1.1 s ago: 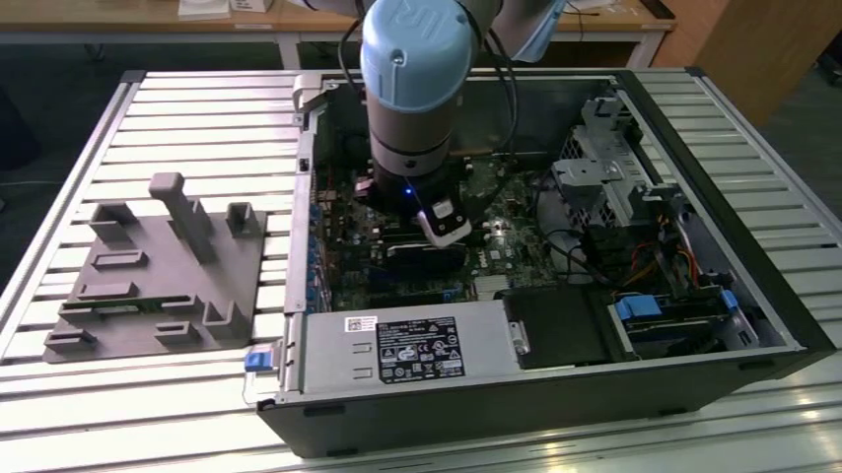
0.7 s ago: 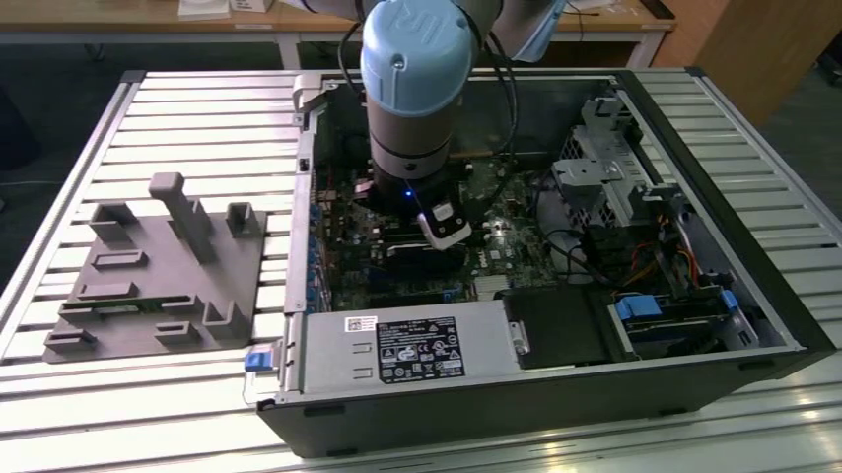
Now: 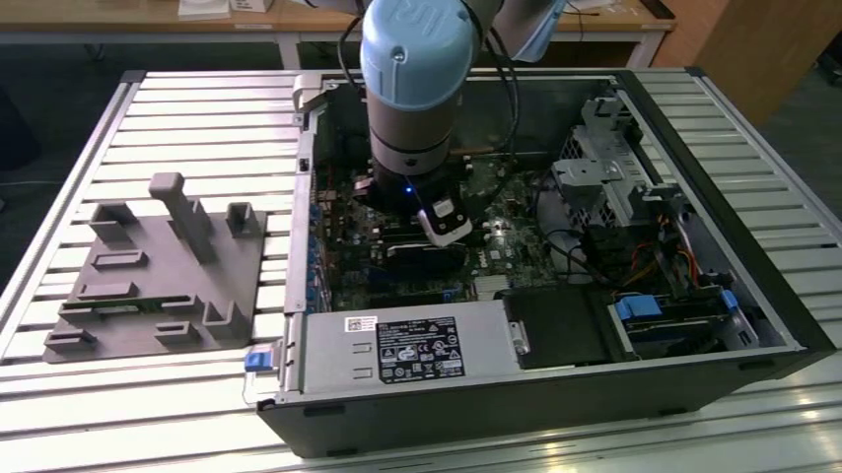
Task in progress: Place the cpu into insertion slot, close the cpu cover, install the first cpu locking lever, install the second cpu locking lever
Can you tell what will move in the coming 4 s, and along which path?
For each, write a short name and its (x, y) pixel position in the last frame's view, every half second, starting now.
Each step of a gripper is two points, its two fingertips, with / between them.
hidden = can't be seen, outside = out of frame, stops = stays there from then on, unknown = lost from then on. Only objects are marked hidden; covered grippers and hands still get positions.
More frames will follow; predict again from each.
gripper: (407, 225)/(407, 225) (408, 219)/(407, 219) (409, 212)/(408, 212) (415, 215)/(415, 215) (425, 214)/(425, 214) (430, 210)/(430, 210) (434, 206)/(433, 206) (438, 204)/(438, 204) (440, 201)/(439, 201)

